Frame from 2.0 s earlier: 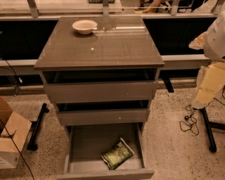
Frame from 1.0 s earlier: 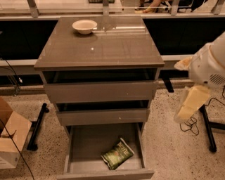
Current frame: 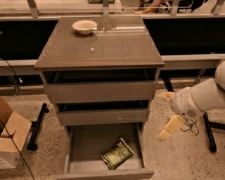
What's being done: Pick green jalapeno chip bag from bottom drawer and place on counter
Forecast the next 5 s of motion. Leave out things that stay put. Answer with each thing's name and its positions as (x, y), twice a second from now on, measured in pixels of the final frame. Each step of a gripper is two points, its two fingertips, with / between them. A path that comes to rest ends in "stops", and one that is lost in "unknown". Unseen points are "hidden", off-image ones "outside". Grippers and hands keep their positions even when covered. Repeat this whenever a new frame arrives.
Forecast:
robot gripper with yellow fingers: (159, 139)/(159, 95) (153, 140)/(155, 99) (143, 144)/(147, 108) (130, 149)/(137, 119) (117, 154)/(127, 130) (113, 154)/(126, 130) (110, 153)/(124, 130) (107, 155)/(122, 134) (105, 156)/(120, 139) (107, 158)/(120, 142) (107, 159)/(119, 145)

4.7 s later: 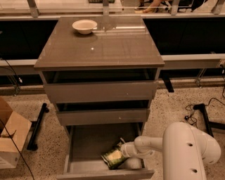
green jalapeno chip bag: (117, 155) (115, 155) (114, 155) (110, 157) (109, 158) stops
robot gripper with yellow fingers: (108, 158)/(120, 144) (107, 160)/(119, 146) (107, 162)/(118, 148) (111, 160)/(116, 154) (112, 159)/(114, 156) (110, 156)/(112, 152) (105, 147)/(110, 142) (101, 152)/(115, 140) (99, 157)/(114, 143) (102, 157)/(115, 144) (104, 157)/(115, 146)

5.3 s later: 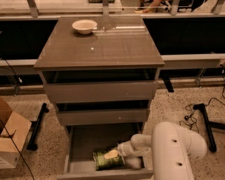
green jalapeno chip bag: (109, 159) (107, 159) (104, 160) (100, 161) (99, 162) (105, 151) (108, 140) (116, 124) (122, 110) (123, 108) (124, 103)
robot gripper with yellow fingers: (105, 156)/(115, 147) (105, 157)/(113, 150) (105, 159)/(111, 153) (106, 161)/(108, 157) (106, 160)/(108, 157) (108, 149)/(110, 146) (113, 137)/(114, 134) (124, 122)/(125, 117) (133, 106)/(135, 101) (135, 104)/(136, 98) (136, 98)/(137, 92)

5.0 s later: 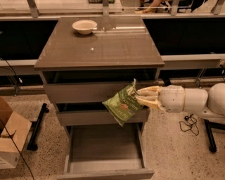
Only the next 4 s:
green jalapeno chip bag: (124, 103) (121, 81) (119, 51) (111, 33) (104, 26) (103, 29) (103, 32) (104, 36) (105, 40)
robot gripper with yellow fingers: (136, 98)/(137, 92) (133, 72)/(133, 66) (127, 37)/(127, 29) (115, 18)/(114, 10) (106, 11)/(105, 4) (103, 16)/(102, 10) (102, 19)/(101, 13) (104, 30)/(102, 9) (105, 42)/(103, 5)

